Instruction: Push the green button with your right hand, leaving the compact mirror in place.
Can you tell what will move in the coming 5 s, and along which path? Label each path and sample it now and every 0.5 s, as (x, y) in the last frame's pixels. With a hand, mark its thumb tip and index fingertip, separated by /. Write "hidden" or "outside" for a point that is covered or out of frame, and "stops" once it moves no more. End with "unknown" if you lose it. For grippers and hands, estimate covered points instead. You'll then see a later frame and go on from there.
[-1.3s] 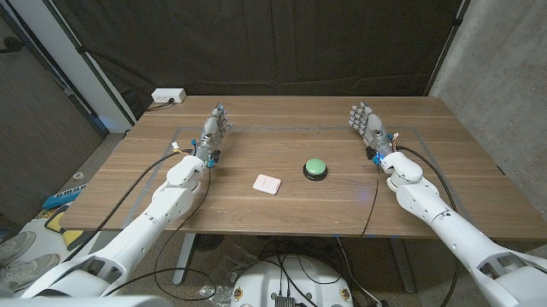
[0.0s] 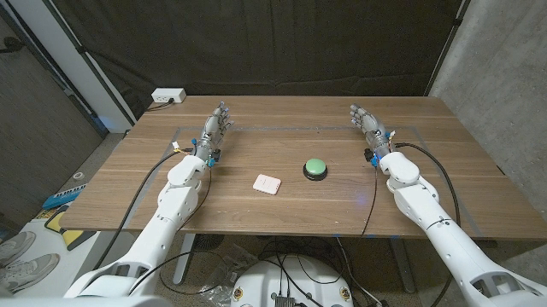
left robot hand: (220, 109)/(222, 102) (222, 110)/(225, 103) (224, 110)/(228, 103) (226, 111)/(231, 103) (229, 111)/(234, 103) stops
right robot hand: (358, 111)/(355, 105) (352, 113)/(353, 106) (346, 116)/(350, 108) (340, 120)/(346, 110) (335, 128)/(343, 116) (329, 140)/(336, 126) (323, 150)/(330, 136) (318, 161)/(324, 146) (313, 170)/(318, 155) (311, 173)/(316, 159) (308, 175)/(314, 163)

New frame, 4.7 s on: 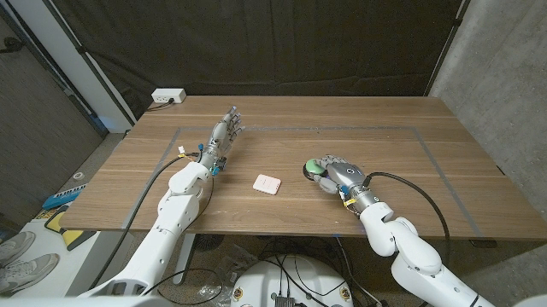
right robot hand: (309, 175)/(315, 161) (308, 175)/(314, 164) (308, 169)/(312, 164) (306, 165)/(308, 162) (303, 161)/(307, 161) (303, 158)/(306, 160) (303, 157)/(306, 159) (303, 155)/(307, 159) (304, 157)/(308, 157) (307, 152)/(308, 149) (309, 148)/(309, 142)

